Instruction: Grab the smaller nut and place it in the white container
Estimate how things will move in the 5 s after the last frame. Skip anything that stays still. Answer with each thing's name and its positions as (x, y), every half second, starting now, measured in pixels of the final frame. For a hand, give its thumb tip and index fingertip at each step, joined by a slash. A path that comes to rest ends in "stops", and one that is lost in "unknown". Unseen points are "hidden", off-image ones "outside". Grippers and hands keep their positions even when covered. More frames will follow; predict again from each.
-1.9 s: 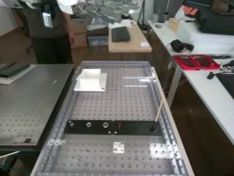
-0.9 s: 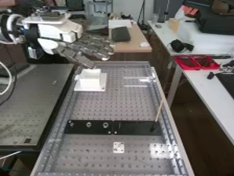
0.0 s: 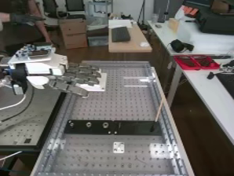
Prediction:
five-fingered robot hand: (66, 83)/(98, 69) (65, 96)/(95, 84) (66, 104)/(90, 93) (67, 110)/(84, 101) (68, 114)/(80, 108) (68, 117)/(78, 112) (68, 120)/(76, 116) (68, 123)/(75, 120) (69, 126)/(74, 123) stops
gloved human hand: (37, 20)/(45, 19) (36, 25)/(45, 25) (36, 29)/(44, 29) (34, 32)/(39, 34) (35, 35)/(41, 36) (35, 37)/(41, 38) (36, 39)/(42, 40) (36, 41)/(43, 42) (37, 43)/(43, 43) stops

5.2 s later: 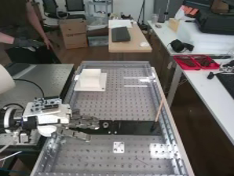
gloved human hand: (37, 44)/(44, 44) (38, 44)/(44, 44) (38, 44)/(45, 44) (38, 44)/(45, 44) (38, 44)/(45, 44) (38, 44)/(45, 44) (38, 44)/(45, 44) (38, 44)/(45, 44) (38, 44)/(45, 44) (39, 43)/(45, 43) (39, 39)/(46, 39)

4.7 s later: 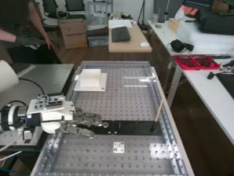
small metal nut: hidden hidden (74, 105) (79, 86) (85, 71) (90, 71) (92, 76) stops
five-fingered robot hand: (70, 126)/(73, 123) (69, 123)/(73, 121) (72, 105)/(76, 104) (78, 85)/(81, 84) (83, 71)/(87, 70) (87, 68)/(94, 66) (89, 63)/(103, 57) (96, 46)/(115, 38) (93, 43)/(126, 30) (93, 34)/(132, 20) (92, 32)/(132, 19)
gloved human hand: (39, 42)/(45, 43) (39, 36)/(46, 36) (43, 28)/(50, 28) outside outside outside outside outside outside outside outside

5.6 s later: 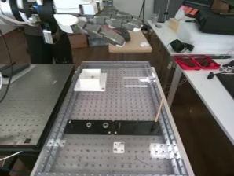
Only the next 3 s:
five-fingered robot hand: (91, 30)/(132, 18) (91, 30)/(131, 17) (90, 30)/(130, 17) (90, 29)/(130, 16) (87, 28)/(128, 15) (86, 32)/(126, 18) (86, 33)/(126, 18)
bare human hand: outside outside outside (81, 45)/(75, 48) (78, 43)/(76, 50) (76, 44)/(74, 50) (76, 44)/(73, 50)

